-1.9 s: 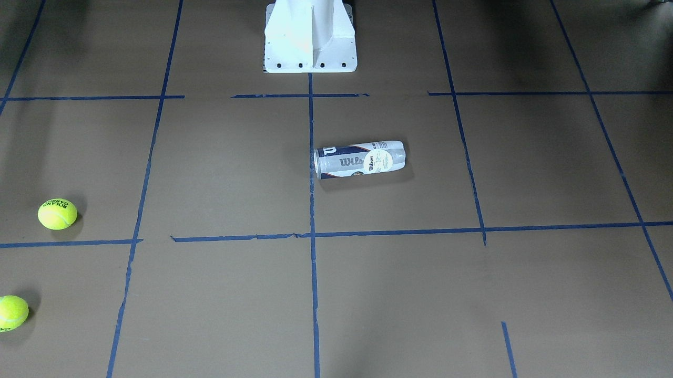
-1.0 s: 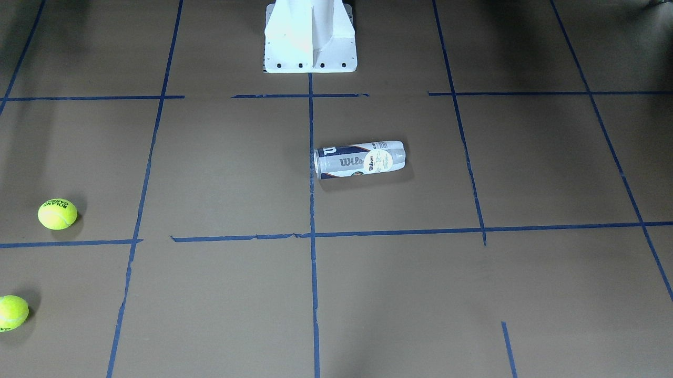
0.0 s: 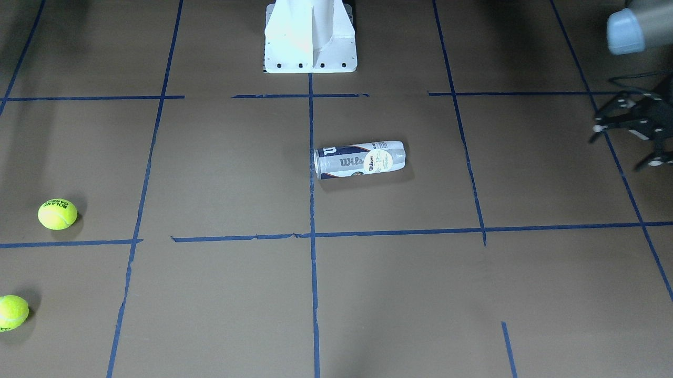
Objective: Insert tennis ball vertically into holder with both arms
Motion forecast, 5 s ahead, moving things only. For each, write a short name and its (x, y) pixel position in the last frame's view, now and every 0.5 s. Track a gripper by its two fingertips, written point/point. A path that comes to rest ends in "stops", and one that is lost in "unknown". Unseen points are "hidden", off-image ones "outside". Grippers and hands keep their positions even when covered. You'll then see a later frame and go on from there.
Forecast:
Wilson tennis ball can: (360, 160) (360, 160) (360, 160) (360, 160) (360, 160) (360, 160) (360, 160) (359, 160) (359, 160) (355, 157) (338, 149)
robot's left gripper: (637, 169)/(595, 143) (471, 179)/(447, 145) (376, 159)/(358, 130) (353, 152)/(341, 124) (340, 161)/(331, 133) (336, 166)/(328, 138) (334, 176)/(327, 149) (336, 184)/(329, 156) (336, 183)/(330, 161) (330, 178)/(326, 161) (309, 163)/(305, 146)

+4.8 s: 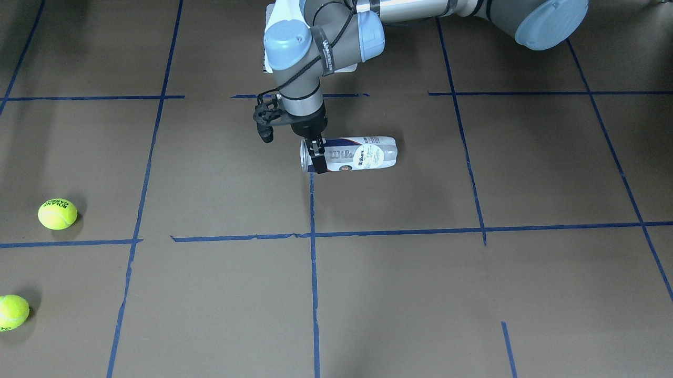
Wilson tennis ball can: (349, 153) (315, 140) (281, 126) (288, 132) (298, 139) (308, 146) (312, 151) (317, 157) stops
robot's left gripper: (317, 169)/(313, 152) (283, 149)/(278, 131) (255, 139)/(247, 119) (266, 128)/(256, 106) (281, 127)/(272, 104) (299, 150)/(289, 128) (306, 157)/(296, 135) (311, 162)/(299, 139) (313, 164)/(300, 138) (316, 169)/(300, 139) (316, 170)/(300, 140)

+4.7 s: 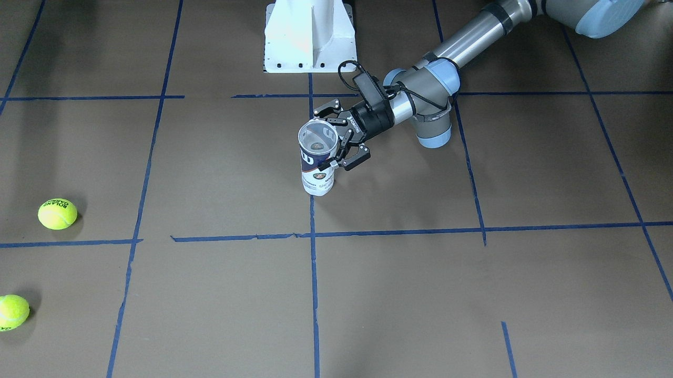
yellow tennis ball: (58, 214) (58, 214) (58, 214) (58, 214) (58, 214) (65, 212) (78, 207) (110, 189) (167, 156) (225, 126) (278, 111)
robot's right gripper: outside outside (29, 189)/outside (61, 199)/(16, 212) (75, 206)/(32, 220) (78, 209)/(41, 221) (88, 208)/(58, 218) (128, 187)/(97, 195) (190, 152)/(158, 158) (254, 127)/(222, 130) (298, 116)/(265, 117)

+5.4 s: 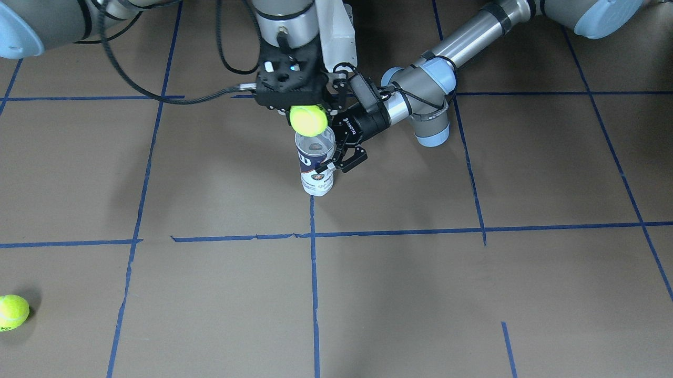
yellow tennis ball: (308, 119) (311, 124) (314, 130) (315, 142) (315, 154) (316, 165) hidden hidden hidden hidden hidden
robot's right gripper: (328, 127)/(295, 126) (337, 135)/(304, 134) (331, 136)/(298, 135) (331, 136)/(293, 134) (335, 134)/(290, 131) (318, 126)/(272, 127) (262, 132)/(214, 137) (203, 149)/(153, 157) (117, 183)/(59, 198) (61, 230)/(2, 250) (36, 251)/outside

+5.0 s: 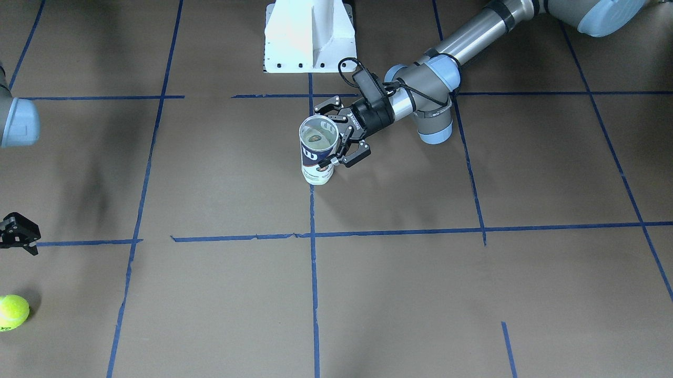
yellow tennis ball: (9, 313) (9, 313) (9, 313) (10, 314) (11, 315) (12, 316) (57, 270) (112, 213) (167, 157) (220, 131) (272, 117)
robot's right gripper: (36, 251)/outside (31, 270)/outside (26, 288)/outside (28, 295)/outside (27, 300)/outside (29, 303)/outside (50, 294)/(12, 308) (102, 233)/(64, 244) (181, 156)/(147, 163) (257, 109)/(224, 114) (303, 99)/(270, 103)

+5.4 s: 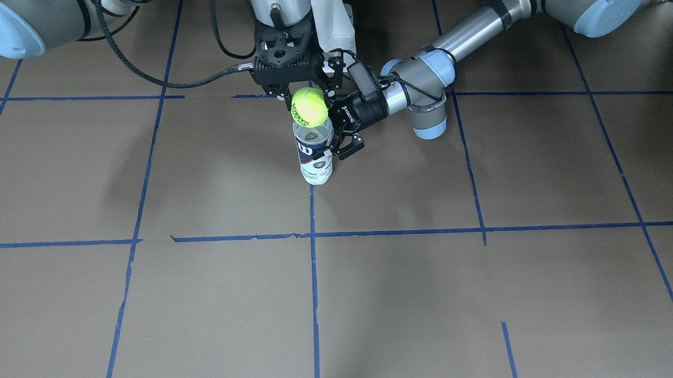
yellow tennis ball: (309, 107) (311, 108) (313, 110) (314, 117) (314, 128) (314, 140) stops
robot's left gripper: (311, 159)/(295, 129) (310, 158)/(295, 129) (309, 158)/(295, 130) (310, 158)/(295, 130) (310, 158)/(295, 130) (310, 158)/(296, 130) (311, 158)/(296, 129) (314, 151)/(297, 118) (317, 137)/(300, 103) (323, 124)/(304, 88) (364, 152)/(337, 117)
robot's right gripper: (324, 108)/(292, 111) (328, 112)/(296, 114) (328, 111)/(298, 113) (326, 114)/(295, 115) (322, 117)/(292, 119) (329, 114)/(284, 117) (328, 112)/(284, 115) (289, 121)/(242, 128) (224, 148)/(176, 158) (152, 168)/(101, 181) (56, 176)/(2, 194)

